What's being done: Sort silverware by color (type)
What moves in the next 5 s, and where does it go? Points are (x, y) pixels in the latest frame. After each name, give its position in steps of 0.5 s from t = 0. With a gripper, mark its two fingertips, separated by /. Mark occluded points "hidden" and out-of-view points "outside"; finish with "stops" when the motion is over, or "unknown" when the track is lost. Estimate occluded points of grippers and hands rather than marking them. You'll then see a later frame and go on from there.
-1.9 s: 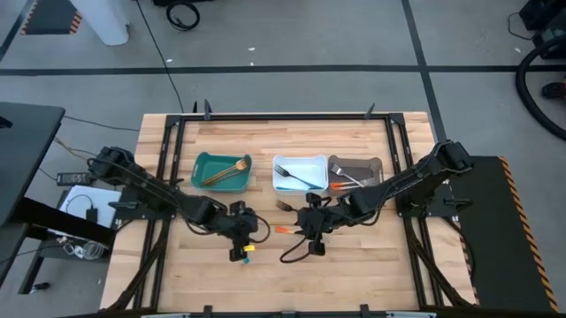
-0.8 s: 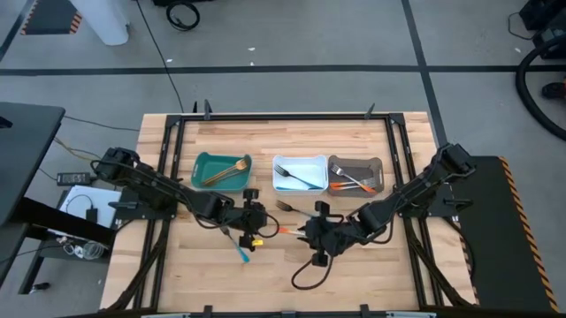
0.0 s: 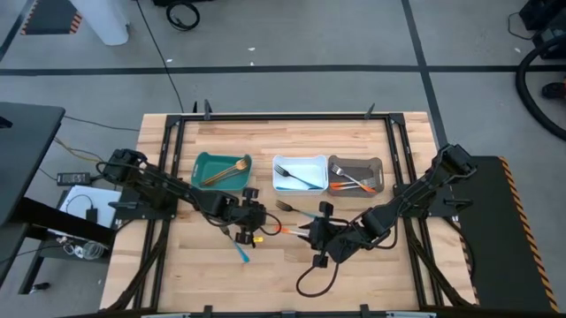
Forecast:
robot's left gripper: (262, 212)/(260, 221) (261, 213)/(260, 222) (259, 215)/(259, 223) (261, 215)/(261, 223) (262, 216)/(263, 224) (256, 220)/(257, 227) (255, 220)/(256, 227) (255, 220)/(256, 226) (255, 222)/(255, 222) (246, 219)/(246, 220) (238, 210)/(238, 210)

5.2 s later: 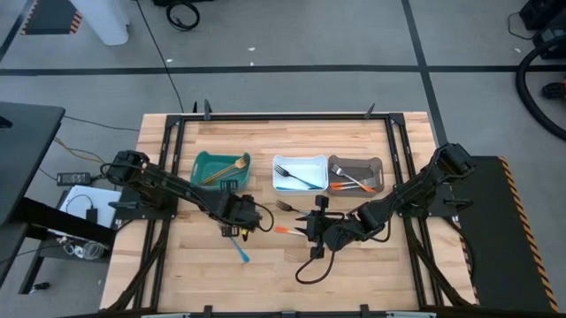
robot's left gripper: (235, 206)/(235, 206) (233, 194)/(233, 194) (224, 180)/(224, 181) (215, 172)/(216, 173) (217, 169)/(218, 170) (216, 171)/(216, 172) (213, 172)/(214, 172) (214, 173)/(215, 174) (214, 173)/(216, 175) (218, 172)/(220, 174) (228, 174)/(230, 176)

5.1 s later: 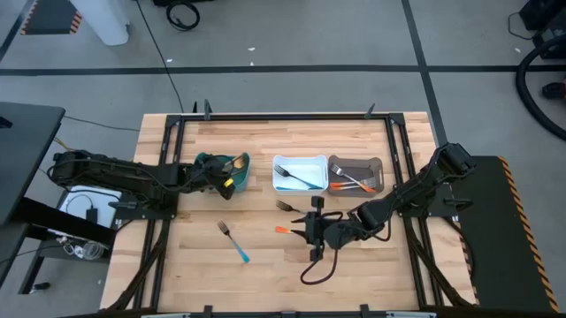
robot's left gripper: (228, 174)/(231, 176) (228, 174)/(231, 176) (228, 174)/(230, 176) (228, 174)/(231, 176) (228, 174)/(230, 176) (228, 174)/(230, 176) (228, 174)/(230, 176) (228, 174)/(230, 176) (238, 170)/(240, 172) (250, 190)/(251, 192) (244, 221)/(244, 224)

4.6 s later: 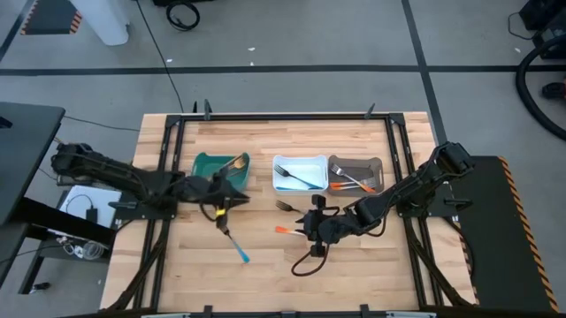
blue-handled fork: (233, 242) (233, 242) (233, 242) (233, 242) (233, 242) (233, 242) (233, 241) (240, 237) (255, 213) (273, 185) (291, 170)
robot's left gripper: (250, 197)/(250, 199) (243, 224)/(243, 227) (244, 227)/(244, 229) (243, 230)/(242, 237) (244, 241)/(242, 248) (234, 239)/(232, 245) (231, 240)/(231, 240) (237, 237)/(237, 237) (258, 211)/(258, 212) (273, 188)/(273, 188) (293, 168)/(293, 169)
robot's right gripper: (296, 230)/(296, 223) (297, 232)/(297, 224) (297, 232)/(297, 225) (297, 233)/(298, 226) (296, 233)/(296, 226) (296, 236)/(296, 228) (296, 236)/(297, 228) (296, 232)/(297, 225) (306, 220)/(308, 214) (312, 212)/(313, 206) (323, 203)/(325, 197)

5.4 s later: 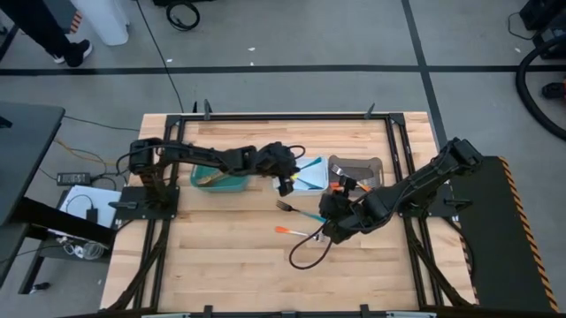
blue-handled fork: (297, 170) (295, 177) (299, 186) stops
robot's left gripper: (298, 170)/(298, 170) (293, 176)/(293, 176) (294, 175)/(295, 180) (293, 174)/(294, 179) (280, 206)/(279, 211) (268, 221)/(267, 226) (263, 231)/(262, 236) (262, 230)/(261, 235) (277, 215)/(277, 221) (282, 220)/(282, 226) (273, 223)/(273, 228)
robot's right gripper: (322, 203)/(324, 198) (323, 204)/(325, 198) (322, 204)/(325, 199) (321, 205)/(323, 199) (319, 206)/(321, 201) (315, 214)/(316, 208) (308, 222)/(309, 216) (306, 223)/(308, 212) stops

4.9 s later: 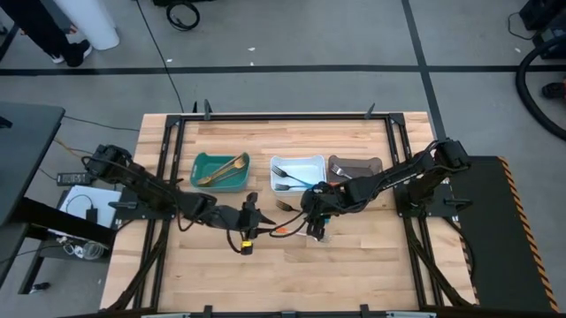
blue-handled fork: (300, 211) (300, 211) (300, 211) (298, 216) (294, 215) (291, 203) (295, 180) (295, 169) (295, 170) (296, 174) (297, 176)
robot's left gripper: (276, 225)/(276, 230) (269, 222)/(270, 226) (265, 221)/(265, 226) (258, 218)/(258, 223) (254, 224)/(254, 229) stops
robot's right gripper: (305, 220)/(308, 210) (303, 218)/(306, 208) (300, 221)/(302, 211) (300, 218)/(301, 214) (299, 219)/(299, 218) (294, 207)/(294, 206) (293, 181)/(293, 180) (298, 168)/(298, 167) (295, 171)/(295, 171) (298, 174)/(299, 174) (297, 179)/(299, 174)

